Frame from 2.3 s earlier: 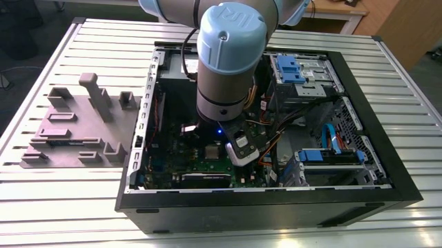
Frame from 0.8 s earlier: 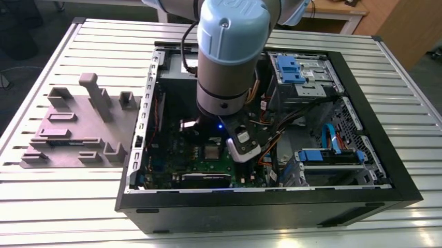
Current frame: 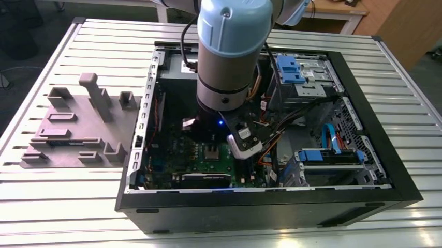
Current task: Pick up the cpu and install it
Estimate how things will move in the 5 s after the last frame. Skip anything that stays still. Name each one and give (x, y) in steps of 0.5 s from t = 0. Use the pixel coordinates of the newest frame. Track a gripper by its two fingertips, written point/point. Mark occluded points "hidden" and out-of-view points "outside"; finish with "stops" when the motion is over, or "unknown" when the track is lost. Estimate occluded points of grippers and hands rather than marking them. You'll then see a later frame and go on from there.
gripper: (218, 149)/(213, 150) (216, 150)/(215, 150) (216, 150)/(215, 150) (216, 150)/(215, 150) (216, 149)/(215, 149) (216, 147)/(216, 147) (216, 143)/(216, 143) (216, 141)/(216, 141) (216, 141)/(216, 141) (221, 141)/(221, 141) (223, 142)/(223, 142)

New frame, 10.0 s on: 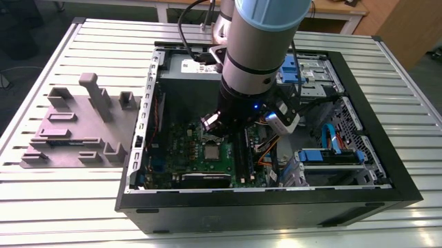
gripper: (231, 140)/(231, 141) (231, 140)/(231, 141) (231, 140)/(231, 141) (231, 141)/(231, 141) (230, 135)/(230, 135) (229, 132)/(229, 132) (228, 133)/(228, 133) (228, 132)/(228, 132) (230, 128)/(230, 128) stops

